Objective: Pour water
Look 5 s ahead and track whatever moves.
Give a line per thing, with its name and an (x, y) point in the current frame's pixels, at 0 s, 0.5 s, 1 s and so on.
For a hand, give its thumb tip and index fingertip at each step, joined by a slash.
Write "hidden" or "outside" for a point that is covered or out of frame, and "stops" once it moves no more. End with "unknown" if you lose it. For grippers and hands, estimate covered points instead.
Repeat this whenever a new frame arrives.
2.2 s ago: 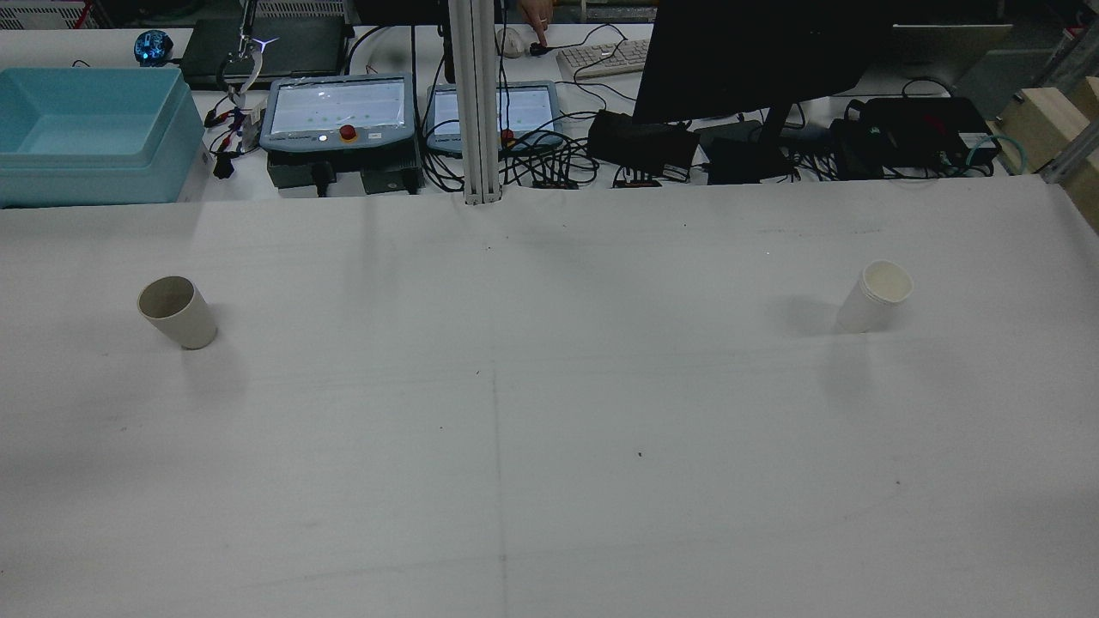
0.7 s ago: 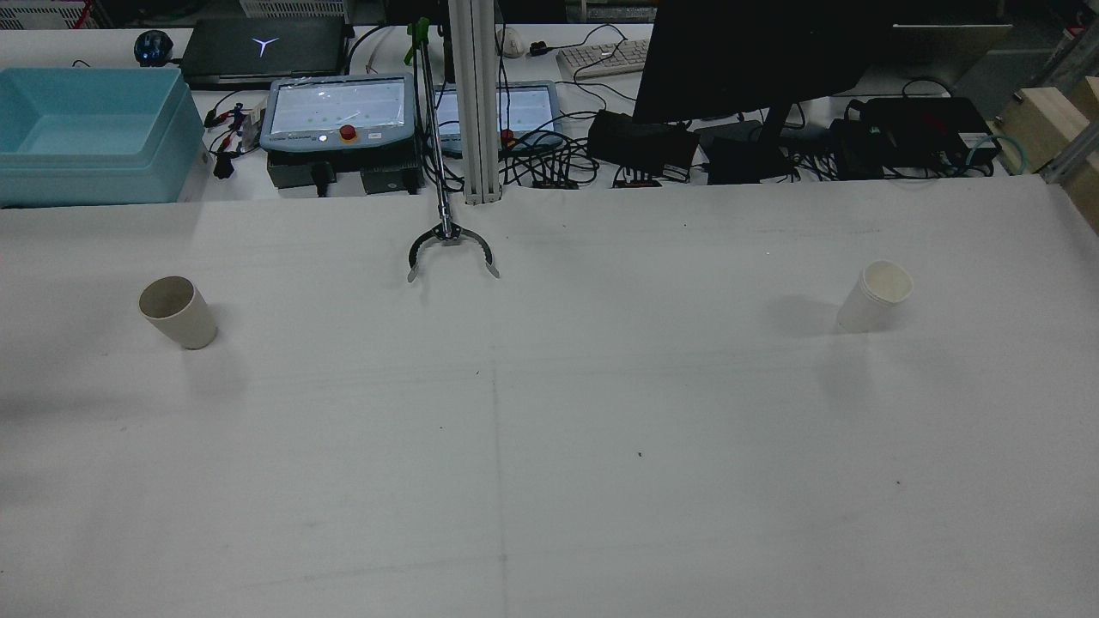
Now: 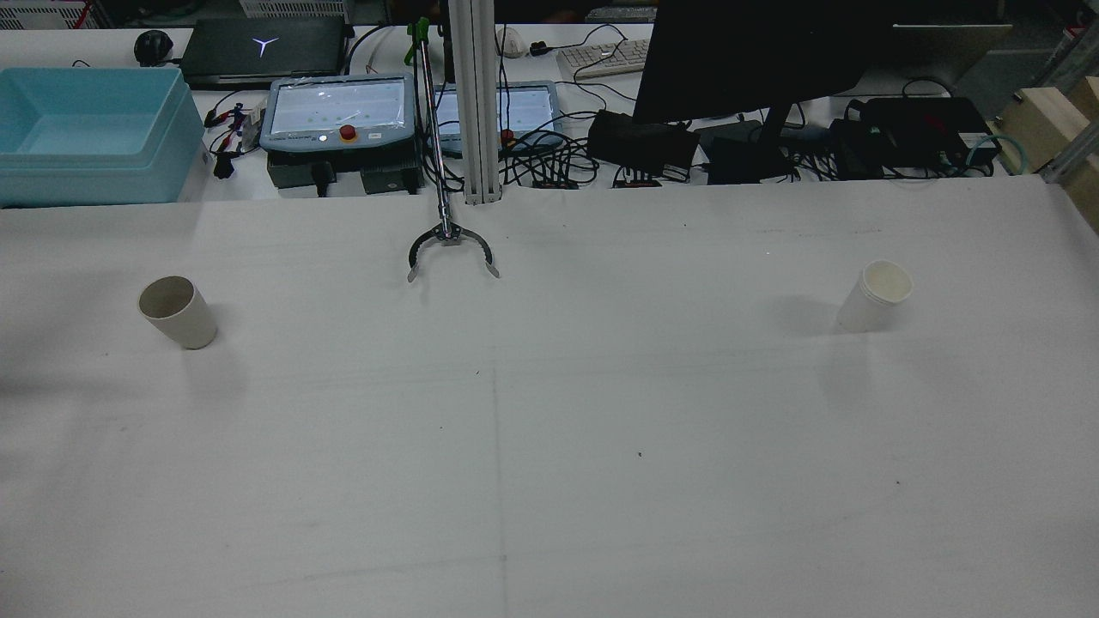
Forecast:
left robot hand: outside outside (66, 332)/(66, 203) (92, 331)/(87, 211) (126, 346)/(124, 229) (166, 358)/(163, 246) (162, 336)/(160, 230) (160, 338)/(155, 228) (168, 341)/(162, 232) (176, 344)/(171, 236) (185, 346)/(179, 240)
human hand on the left: outside outside outside outside outside (510, 12)/(501, 21) (519, 28)/(508, 35) (520, 39)/(508, 46) stops

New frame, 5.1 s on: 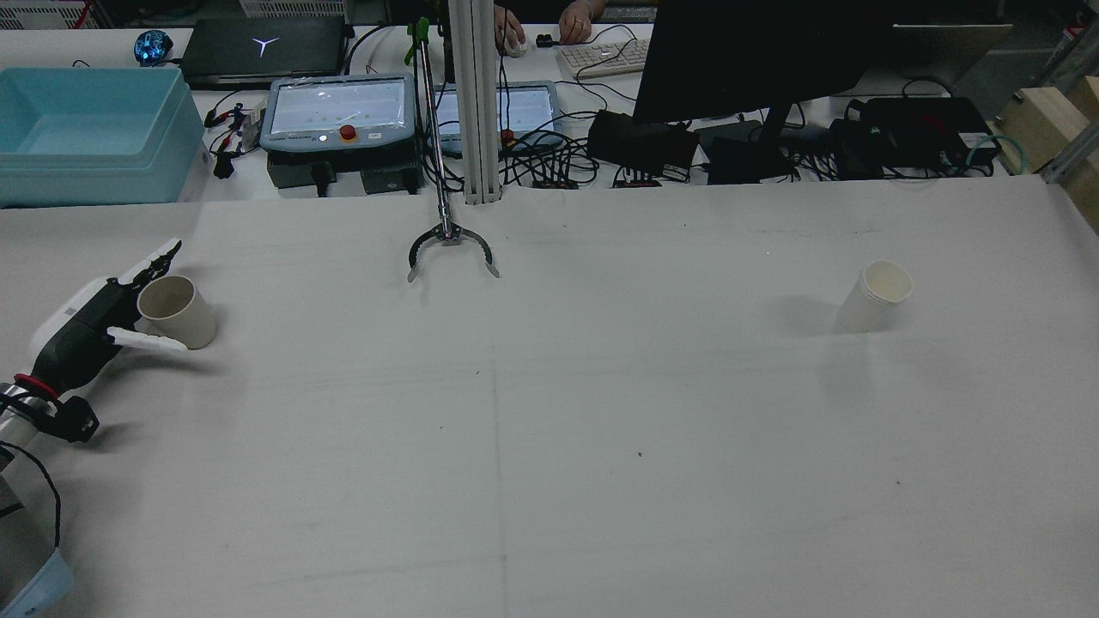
beige paper cup: (179, 312) (180, 311) (182, 310) (182, 308) (176, 294) (163, 256) (157, 224) (151, 221) (139, 228) (135, 234) (132, 235)
left robot hand: (186, 347)/(180, 240) (197, 352)/(195, 248) (209, 340)/(201, 249) (215, 329)/(208, 252) (210, 312)/(212, 248) (198, 275)/(204, 212) (197, 242)/(202, 178) (192, 238)/(199, 174) (180, 244)/(190, 179) (176, 250)/(186, 185) (175, 251)/(185, 187)
right robot hand: outside outside outside outside outside outside outside outside (963, 225)/(1025, 141) (955, 249)/(1017, 166) (921, 285)/(979, 201)
human hand on the right: (561, 34)/(567, 43) (561, 34)/(567, 43) (561, 34)/(567, 43) (561, 34)/(567, 43) (561, 34)/(567, 43) (562, 34)/(568, 43) (563, 34)/(568, 43) (554, 31)/(561, 39) (539, 26)/(550, 34) stops

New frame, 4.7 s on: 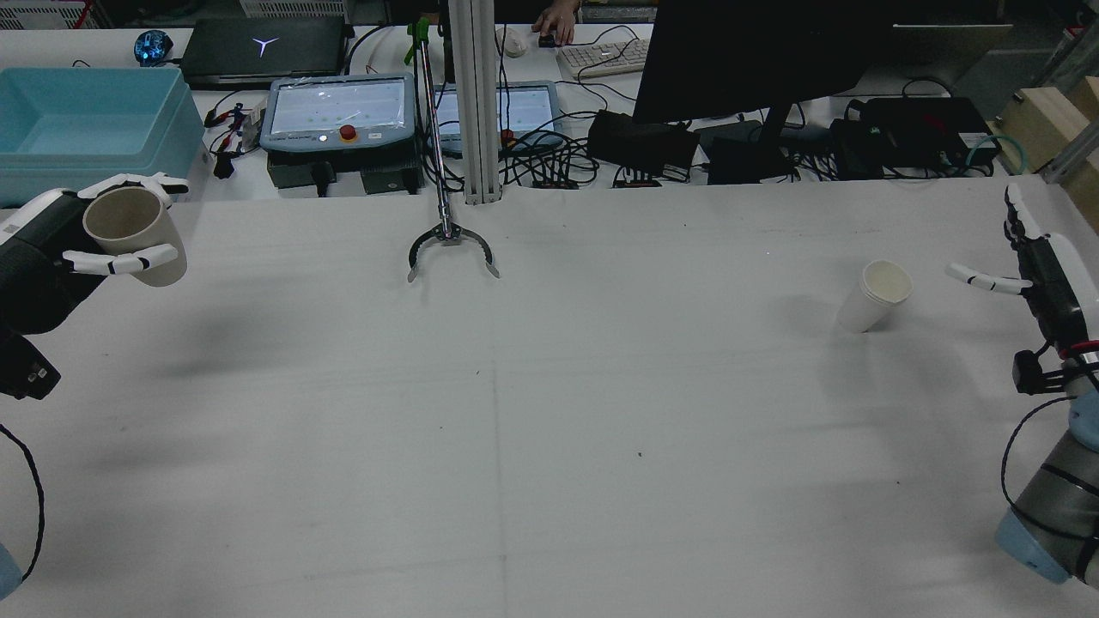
beige paper cup: (136, 235) (130, 235) (128, 238) (127, 240) (130, 243) (132, 246) (134, 249) (123, 256) stops
left robot hand: (177, 252)/(187, 187) (173, 251)/(184, 187) (170, 253)/(182, 190) (169, 257)/(181, 192) (171, 260)/(183, 195) (172, 263)/(185, 198) (173, 266)/(187, 201) (164, 274)/(176, 209) stops
right robot hand: (948, 268)/(1011, 185) (903, 297)/(958, 213) (885, 317)/(933, 239) (883, 329)/(919, 261) (890, 320)/(929, 254) (883, 308)/(925, 242) (870, 297)/(913, 233) (853, 290)/(895, 227) (846, 293)/(882, 231) (839, 301)/(863, 240) (844, 301)/(858, 238)

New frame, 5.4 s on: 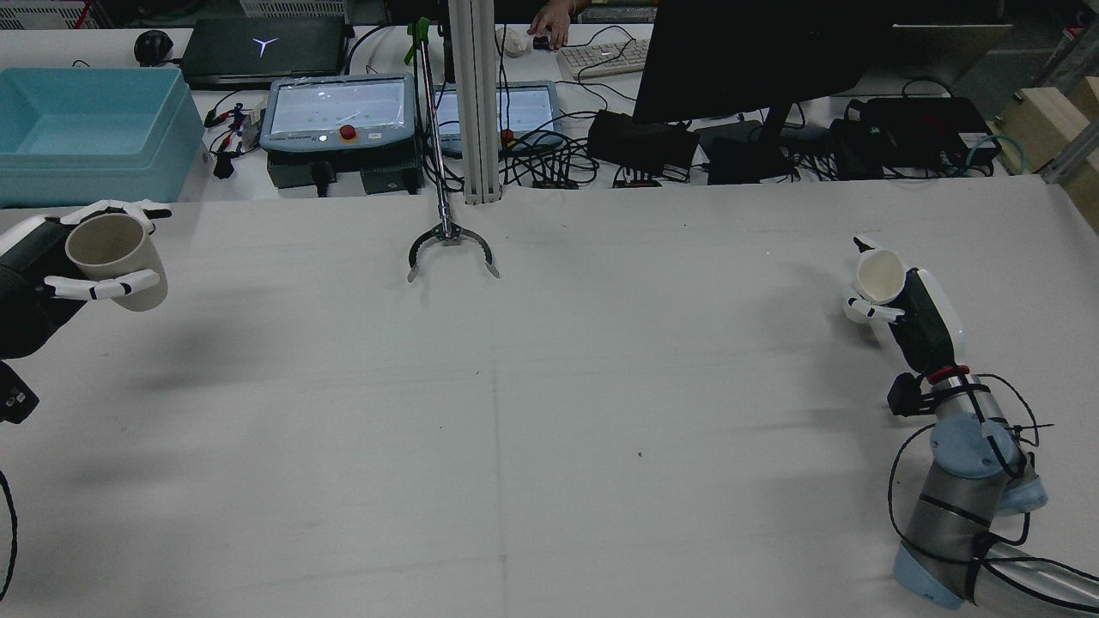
beige paper cup: (117, 261) (168, 270) (226, 279) (338, 282) (433, 285) (469, 285) (509, 308) (550, 314) stops
white paper cup: (874, 285) (874, 242) (873, 198) (860, 144) (828, 106) (733, 117) (697, 124) (663, 125) (656, 124) (685, 141) (706, 125)
left robot hand: (156, 276)/(170, 213) (206, 288)/(222, 225) (262, 299)/(281, 236) (372, 306)/(389, 242) (465, 311)/(480, 247) (502, 311)/(514, 246) (543, 338)/(558, 268) (585, 350)/(599, 274) stops
right robot hand: (848, 302)/(855, 237) (847, 260)/(852, 191) (843, 218)/(846, 144) (827, 174)/(828, 88) (791, 144)/(791, 48) (694, 159)/(692, 61) (665, 175)/(661, 65) (632, 180)/(629, 56) (629, 185)/(623, 22) (661, 203)/(655, 33) (684, 185)/(672, 13)

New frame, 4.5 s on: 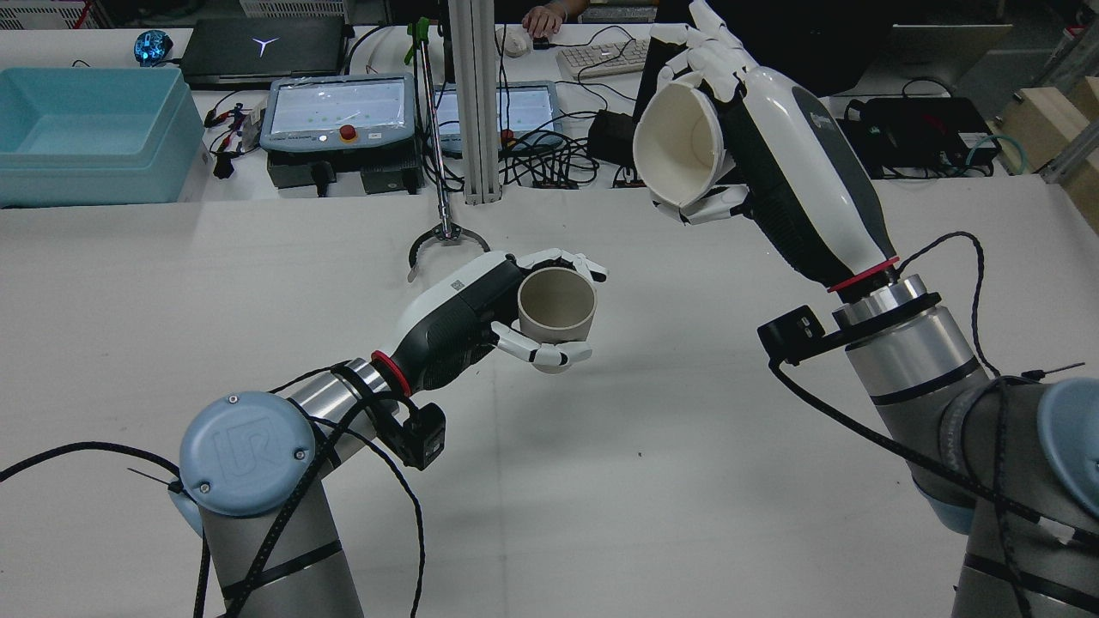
beige paper cup: (556, 314) (556, 314) (554, 313) (550, 303) (551, 309) (541, 296) (476, 247) (319, 244) (159, 260) hidden hidden
white paper cup: (683, 143) (706, 125) (710, 120) (727, 101) (738, 129) (790, 111) (853, 104) (878, 153) (900, 187) (906, 199) (900, 205)
left robot hand: (592, 352)/(606, 276) (591, 352)/(604, 276) (589, 349)/(603, 275) (586, 337)/(601, 262) (587, 342)/(603, 268) (577, 330)/(591, 254) (509, 277)/(528, 206) (353, 268)/(371, 203) (193, 278)/(211, 218) outside outside
right robot hand: (659, 204)/(654, 34) (684, 185)/(671, 13) (689, 179)/(676, 5) (705, 164)/(704, 0) (723, 185)/(695, 22) (770, 166)/(757, 4) (817, 154)/(836, 17) (845, 179)/(865, 74) (868, 200)/(890, 114) (873, 211)/(896, 127) (867, 217)/(888, 135)

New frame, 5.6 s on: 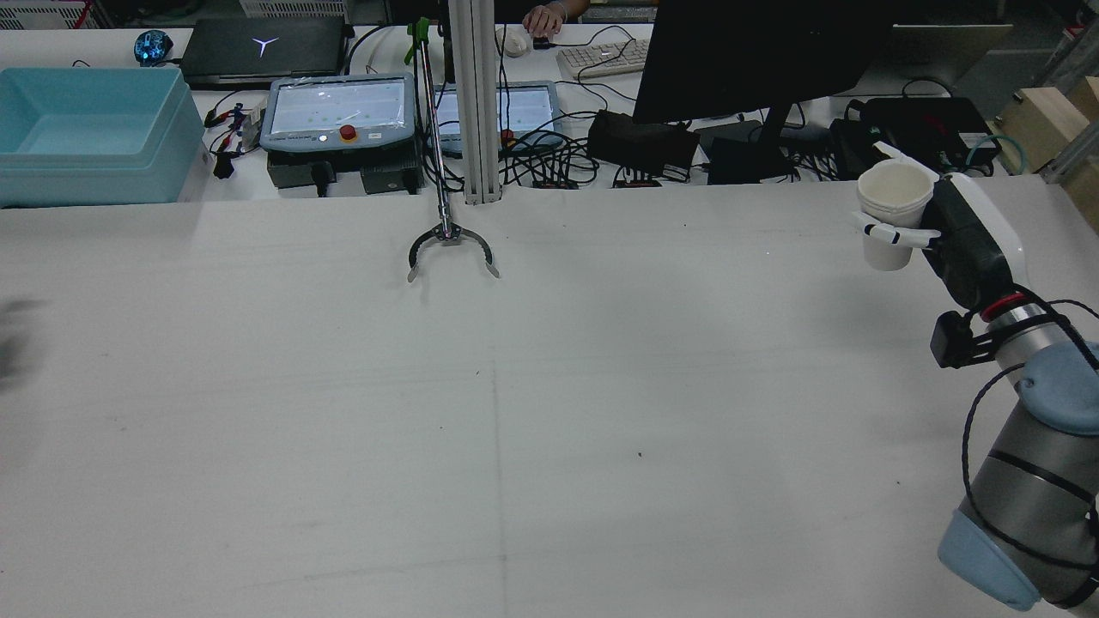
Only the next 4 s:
white paper cup: (893, 213) (881, 223) (876, 229) (876, 230) stops
right robot hand: (860, 225)/(877, 144) (847, 237)/(864, 156) (840, 241)/(859, 162) (840, 242)/(857, 163) (836, 244)/(855, 165) (833, 244)/(854, 166) (832, 243)/(851, 165) (833, 241)/(852, 162) (846, 245)/(869, 165)

